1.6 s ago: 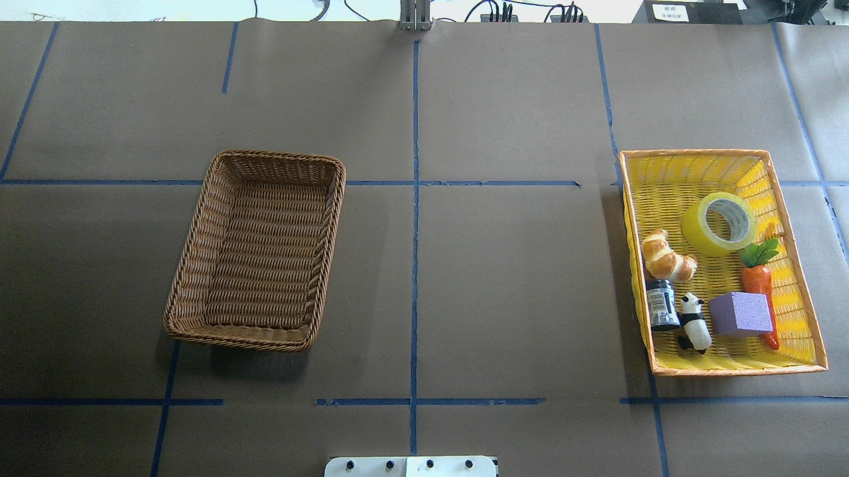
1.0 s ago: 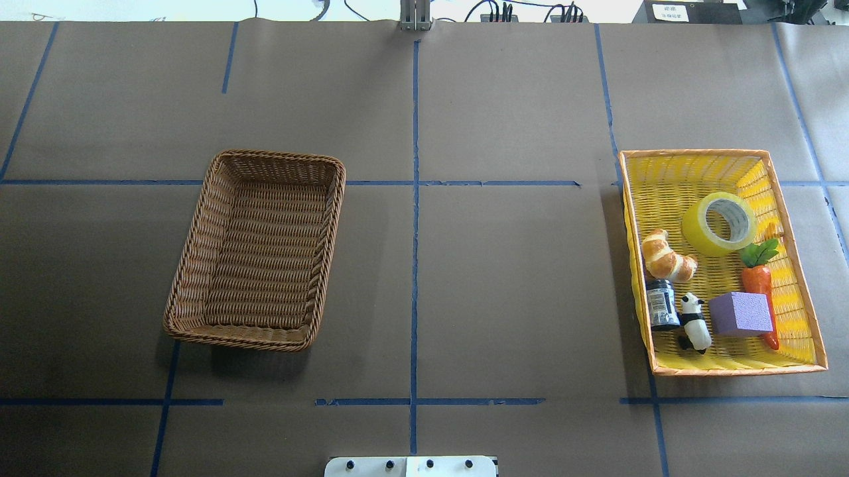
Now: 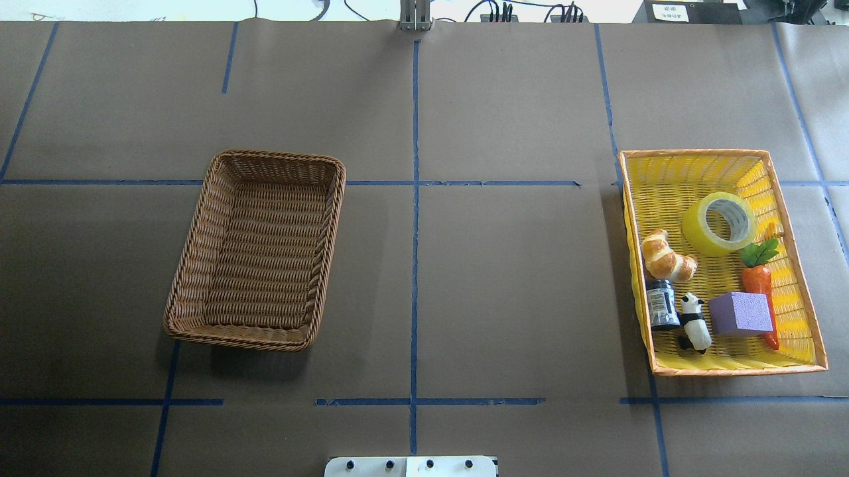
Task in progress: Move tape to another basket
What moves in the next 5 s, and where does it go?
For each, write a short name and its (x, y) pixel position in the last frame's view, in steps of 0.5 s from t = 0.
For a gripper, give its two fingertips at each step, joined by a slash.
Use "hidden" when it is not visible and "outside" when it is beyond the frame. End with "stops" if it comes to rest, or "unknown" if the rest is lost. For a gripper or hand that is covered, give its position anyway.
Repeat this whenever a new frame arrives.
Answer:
yellow tape roll: (719, 224) (719, 224) (719, 224) (719, 224) (719, 224) (719, 224) (712, 220) (689, 203) (662, 184) (611, 184) (540, 202)
robot's left gripper: outside outside outside outside outside outside outside outside outside (34, 134)/(85, 134) (226, 188)/(273, 169)
robot's right gripper: outside outside (795, 196)/(832, 176) (733, 203)/(770, 185) (721, 212)/(757, 195) (720, 215)/(751, 201) (726, 213)/(734, 210) (706, 189)/(713, 187) (669, 178)/(677, 178) (603, 199)/(611, 202) (550, 217)/(557, 222)

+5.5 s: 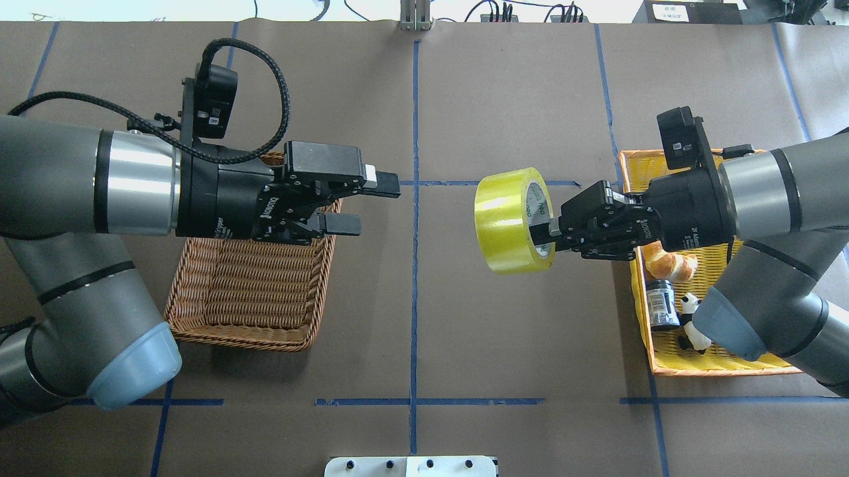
yellow tape roll: (515, 220) (501, 238) (475, 261) (462, 266) (449, 271) (442, 274) (441, 276) (428, 266) (397, 236) (349, 229) (300, 233)
robot's left gripper: (360, 222)/(396, 187) (404, 239)/(421, 188) (424, 247)/(427, 187) (428, 250)/(429, 189) (434, 263)/(433, 203) (444, 268)/(445, 220) (451, 245)/(451, 244) (439, 228)/(439, 228) (407, 205)/(407, 205) (369, 209)/(369, 209) (318, 216)/(319, 216)
robot's right gripper: (529, 237)/(534, 244) (512, 257)/(515, 265) (479, 283)/(480, 292) (459, 295)/(460, 304) (451, 295)/(452, 305) (447, 296)/(448, 306) (448, 286)/(451, 316) (480, 276)/(479, 318) (554, 239)/(549, 280) (605, 165)/(617, 207) (647, 133)/(671, 171)

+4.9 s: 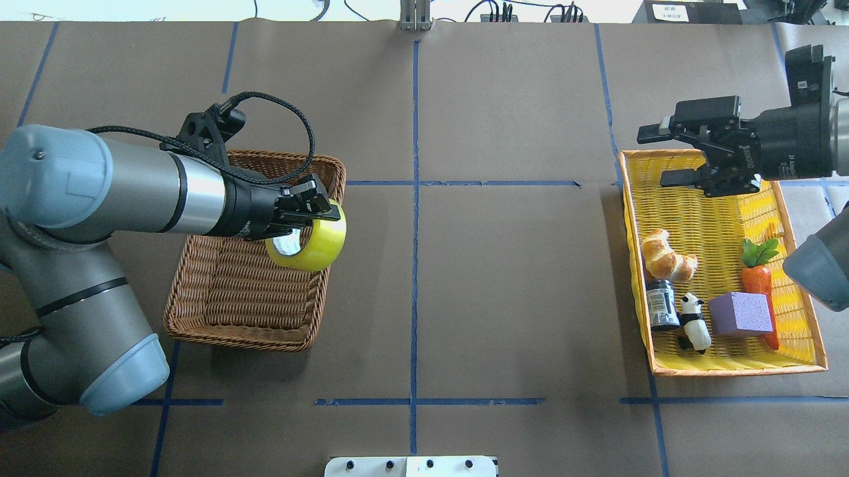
yellow tape roll: (305, 233) (270, 233) (261, 232) (260, 234) stops
robot's left gripper: (325, 216)/(325, 216) (291, 221)/(291, 221) (287, 223)/(287, 223) (287, 227)/(288, 227) (282, 230)/(287, 229) (270, 225)/(297, 217) (189, 195)/(244, 193) (20, 139)/(74, 153) outside outside outside
robot's right gripper: (642, 135)/(664, 174) (656, 132)/(684, 166) (647, 136)/(676, 169) (639, 141)/(669, 173) (635, 143)/(665, 175) (642, 139)/(672, 171) (706, 145)/(743, 164) (846, 193)/outside outside outside outside

